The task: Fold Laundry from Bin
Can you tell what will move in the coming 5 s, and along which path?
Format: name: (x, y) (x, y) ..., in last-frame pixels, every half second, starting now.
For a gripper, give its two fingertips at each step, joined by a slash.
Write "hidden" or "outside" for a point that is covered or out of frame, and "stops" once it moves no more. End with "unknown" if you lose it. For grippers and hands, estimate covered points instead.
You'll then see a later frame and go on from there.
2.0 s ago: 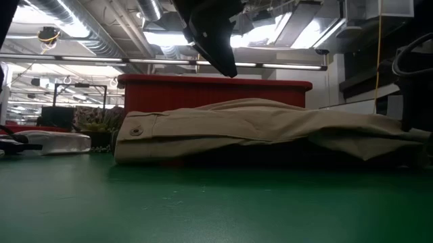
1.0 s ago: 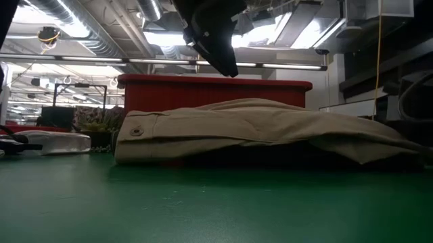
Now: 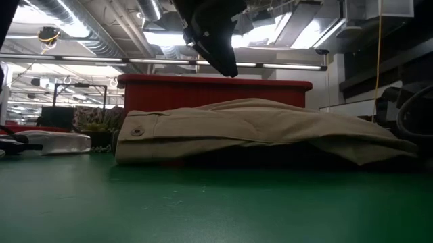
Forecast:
beige trousers: (259, 131) (260, 131) (260, 131) (260, 130) (261, 131) (263, 131) (266, 130) (275, 118) (269, 114) (260, 113) (248, 112)
left gripper: (234, 77)/(227, 75) (234, 77)/(227, 75) (234, 77)/(227, 75) (234, 77)/(227, 75) (234, 77)/(227, 75) (234, 77)/(227, 75) (234, 77)/(228, 75) (253, 50)/(242, 54) (262, 56)/(250, 60) (268, 88)/(256, 89) (250, 96)/(239, 95)
right gripper: (392, 140)/(413, 155) (396, 138)/(409, 148) (402, 135)/(410, 144) (407, 137)/(415, 145) (412, 137)/(419, 144) (415, 136)/(421, 142) (419, 127)/(424, 133) (417, 72)/(422, 78) (398, 54)/(403, 60) (350, 48)/(355, 54) (299, 43)/(304, 49)

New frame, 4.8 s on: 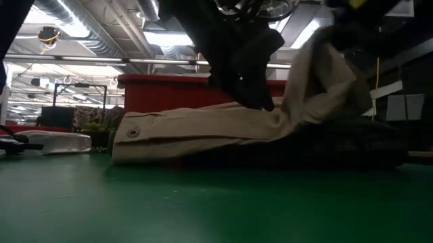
beige trousers: (254, 113) (238, 109) (223, 106) (206, 108) (193, 111) (180, 115) (173, 119) (164, 123) (161, 122) stops
left gripper: (271, 110)/(259, 109) (218, 74)/(209, 72) (165, 38)/(159, 36) (154, 31)/(149, 28) (152, 26)/(146, 24) (149, 22)/(144, 20) (149, 22)/(143, 20) (144, 20)/(139, 18) (140, 29)/(134, 26) (146, 58)/(136, 52) (148, 84)/(137, 76)
right gripper: (317, 45)/(322, 52) (272, 39)/(278, 46) (228, 33)/(233, 40) (201, 46)/(206, 52) (182, 62)/(187, 68) (162, 78)/(168, 85) (145, 83)/(161, 95) (132, 76)/(157, 88) (165, 59)/(183, 62) (222, 44)/(240, 51) (271, 41)/(288, 50)

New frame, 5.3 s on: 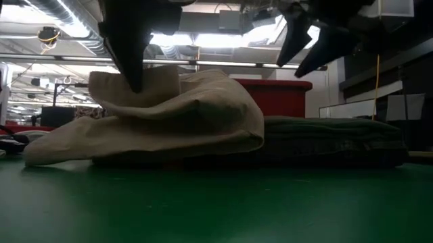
beige trousers: (158, 121) (144, 119) (135, 121) (129, 125) (122, 128) (122, 128) (122, 128) (122, 127) (122, 124) (118, 129) (112, 128)
left gripper: (137, 92)/(133, 84) (93, 82)/(91, 77) (74, 78)/(72, 74) (62, 75)/(59, 71) (49, 73)/(46, 69) (63, 88)/(59, 84) (78, 102)/(72, 99) (92, 109)/(85, 106) (96, 88)/(91, 86) (103, 101)/(97, 101) (102, 101)/(97, 101)
right gripper: (279, 66)/(297, 76) (250, 51)/(260, 61) (235, 69)/(244, 78) (223, 95)/(233, 103) (212, 121)/(222, 128) (212, 121)/(222, 128) (211, 121)/(222, 128) (211, 120)/(222, 128) (211, 119)/(221, 127) (212, 74)/(216, 78) (214, 81)/(219, 85)

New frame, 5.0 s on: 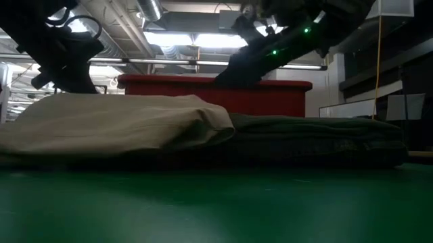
beige trousers: (112, 128) (112, 130) (112, 131) (112, 132) (111, 137) (111, 141) (113, 140) stops
left gripper: (102, 101)/(97, 101) (107, 103)/(102, 103) (118, 77)/(111, 85) (123, 78)/(118, 87) (93, 140)/(85, 135) (74, 155)/(74, 145) (70, 135)/(85, 114) (132, 83)/(125, 88) (129, 113)/(121, 115) (128, 115)/(121, 116) (127, 109)/(121, 110)
right gripper: (214, 81)/(219, 85) (203, 98)/(209, 101) (197, 79)/(203, 84) (189, 84)/(195, 89) (177, 104)/(185, 107) (179, 108)/(187, 111) (174, 84)/(181, 89) (162, 67)/(166, 75) (176, 124)/(172, 153) (191, 117)/(187, 144) (206, 93)/(205, 112)

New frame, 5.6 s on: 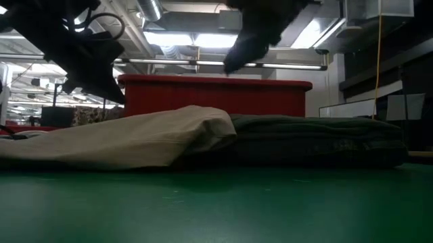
beige trousers: (118, 140) (118, 140) (117, 140) (113, 136) (109, 131) (143, 119) (200, 104) (235, 86) (240, 79) stops
left gripper: (126, 103)/(121, 103) (126, 103)/(121, 103) (126, 103)/(121, 103) (126, 103)/(121, 103) (126, 103)/(121, 103) (125, 102)/(120, 103) (124, 101)/(119, 103) (126, 98)/(121, 101) (138, 104)/(133, 111) (158, 117)/(152, 130) (170, 116)/(164, 130)
right gripper: (224, 64)/(227, 74) (222, 89)/(231, 106) (209, 106)/(222, 119) (199, 99)/(209, 110) (189, 92)/(196, 100) (208, 72)/(215, 79) (246, 62)/(252, 68) (271, 48)/(278, 54) (272, 39)/(279, 45) stops

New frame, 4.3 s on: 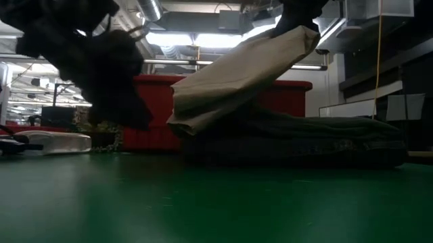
beige trousers: (239, 79) (239, 79) (239, 80) (238, 79) (236, 74) (234, 70) (227, 53) (218, 35) (214, 29) (209, 31) (203, 32)
left gripper: (153, 117)/(147, 130) (165, 116)/(159, 130) (177, 115)/(171, 130) (186, 107)/(181, 121) (192, 86)/(188, 98) (198, 66)/(195, 76) (200, 48)/(197, 58) (194, 24)/(191, 33) (189, 13)/(187, 23) (188, 16)/(186, 26) (183, 12)/(181, 22)
right gripper: (270, 38)/(277, 44) (270, 38)/(277, 44) (270, 38)/(277, 44) (270, 38)/(277, 44) (270, 37)/(276, 44) (269, 37)/(276, 43) (250, 12)/(258, 17) outside outside outside outside

